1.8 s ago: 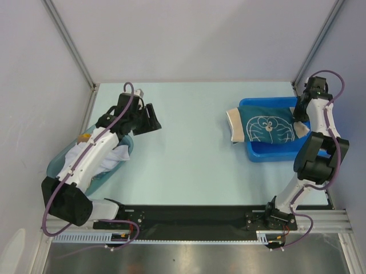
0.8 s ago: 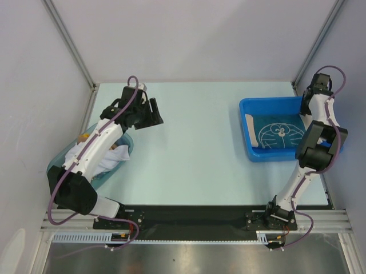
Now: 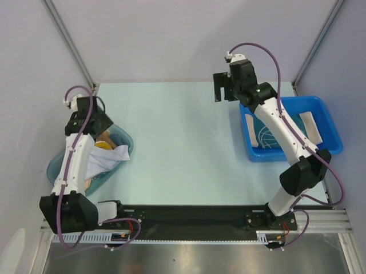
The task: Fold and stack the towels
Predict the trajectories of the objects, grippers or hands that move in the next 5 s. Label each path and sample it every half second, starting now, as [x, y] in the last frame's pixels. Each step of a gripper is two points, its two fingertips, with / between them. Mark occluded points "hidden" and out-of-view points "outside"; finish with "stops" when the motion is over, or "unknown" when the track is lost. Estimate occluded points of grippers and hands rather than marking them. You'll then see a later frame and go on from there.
white towel: [91, 162] [91, 162] [91, 162] [92, 159] [132, 127] [179, 120] [191, 154] [190, 155] [190, 155] [190, 155] [187, 157]
robot's left gripper: [95, 133]/[107, 123] [101, 163]/[108, 153] [102, 156]/[105, 152] [106, 155]/[106, 155] [123, 67]/[123, 67] [178, 132]/[178, 132] [162, 183]/[167, 181] [170, 114]/[180, 113] [192, 111]/[199, 113] [195, 119]/[199, 120] [188, 131]/[188, 131]
robot's right gripper: [219, 94]/[238, 92] [206, 111]/[225, 107] [203, 112]/[221, 107] [202, 113]/[221, 108] [205, 106]/[225, 102] [228, 107]/[250, 106] [212, 120]/[219, 120] [210, 120]/[217, 119] [220, 115]/[227, 115] [219, 119]/[226, 118] [217, 121]/[224, 120]

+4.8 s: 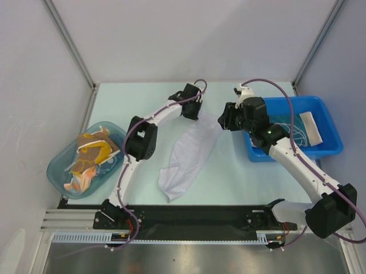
white towel: [190, 155] [183, 160] [181, 160] [180, 161] [182, 160] [181, 163] [178, 163] [178, 163] [178, 163] [182, 155] [187, 142]
robot's left gripper: [197, 120]/[197, 120] [163, 127]/[163, 127] [154, 136]/[154, 136] [152, 145]/[152, 145] [164, 133]/[164, 133] [152, 155]/[152, 155] [147, 155]/[147, 155] [146, 155]/[146, 155] [148, 154]/[148, 154] [161, 134]/[161, 134] [165, 109]/[165, 109]
robot's right gripper: [219, 120]/[226, 119] [210, 120]/[217, 120] [191, 121]/[197, 121] [177, 133]/[182, 132] [200, 126]/[200, 126] [207, 145]/[213, 144] [185, 125]/[190, 124] [178, 133]/[183, 132] [181, 130]/[181, 130] [206, 118]/[206, 118] [215, 106]/[215, 106]

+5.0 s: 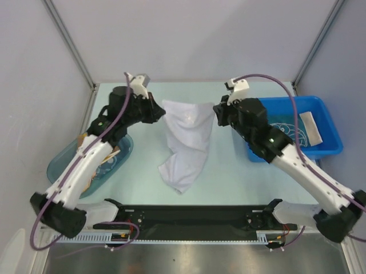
white towel: [186, 143] [191, 138] [193, 134] [190, 133] [189, 134] [189, 135] [189, 138] [188, 145] [188, 145] [189, 148] [189, 153]
robot's left gripper: [165, 112]/[165, 112] [166, 107]/[166, 107] [164, 91]/[164, 91] [169, 90]/[170, 90] [166, 97]/[169, 96] [168, 99]/[174, 98] [175, 106]/[175, 106] [165, 124]/[165, 124] [166, 114]/[166, 114] [166, 130]/[166, 130] [161, 155]/[167, 154]
robot's right gripper: [215, 106]/[215, 106] [236, 105]/[236, 105] [221, 83]/[221, 83] [206, 88]/[206, 88] [204, 91]/[204, 91] [202, 95]/[202, 95] [203, 110]/[203, 110] [208, 116]/[208, 116] [209, 108]/[209, 108] [211, 119]/[211, 119] [211, 155]/[211, 155]

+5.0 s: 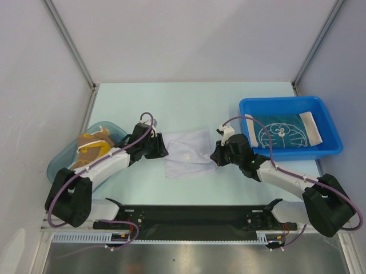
white towel: [189, 154] [189, 154] [189, 154] [189, 154] [189, 136] [188, 139] [189, 149] [190, 151] stops
robot's left gripper: [160, 154]/[167, 153] [166, 145]/[174, 145] [170, 145]/[173, 145] [173, 142]/[173, 142] [172, 98]/[172, 98] [171, 104]/[171, 104] [168, 127]/[168, 127] [167, 149]/[167, 149] [166, 162]/[168, 162] [164, 155]/[173, 155] [166, 165]/[173, 165]
robot's right gripper: [211, 156]/[211, 156] [212, 158]/[212, 158] [212, 158]/[212, 158] [212, 158]/[212, 158] [211, 101]/[211, 101] [208, 99]/[208, 99] [214, 122]/[214, 122] [211, 146]/[211, 146] [217, 154]/[218, 154] [213, 155]/[216, 154] [215, 155]/[219, 155]

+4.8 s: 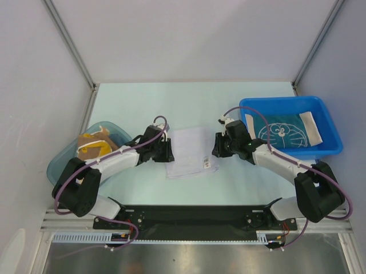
robot's left gripper: [169, 159]/[174, 159] [164, 167]/[170, 166] [161, 172]/[166, 171] [163, 171]/[167, 171] [164, 174]/[167, 173] [165, 173]/[166, 173] stops
robot's right gripper: [213, 153]/[216, 152] [216, 164]/[218, 164] [216, 169]/[217, 169] [216, 169]/[217, 169] [216, 169]/[216, 169] [215, 169]/[216, 169] [215, 169]/[217, 170] [216, 169]/[216, 169] [215, 167]/[215, 167] stops

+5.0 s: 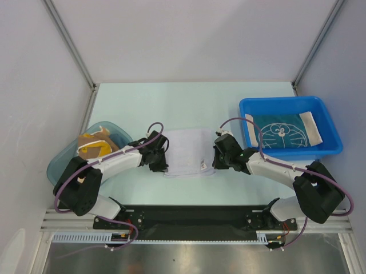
robot's left gripper: [165, 170]/[167, 170] [165, 170]/[167, 170] [166, 169]/[168, 168] [165, 169]/[167, 169] [164, 169]/[166, 169] [167, 168]/[168, 168] [166, 173]/[168, 172] [166, 170]/[166, 170] [163, 177]/[163, 177] [166, 179]/[166, 179] [161, 182]/[167, 180]
robot's right gripper: [213, 165]/[213, 165] [213, 165]/[213, 165] [213, 165]/[213, 165] [212, 165]/[212, 165] [212, 165]/[212, 165] [212, 165]/[212, 165] [212, 166]/[212, 166] [212, 164]/[212, 164] [217, 168]/[217, 168] [218, 172]/[218, 172] [221, 173]/[225, 173]

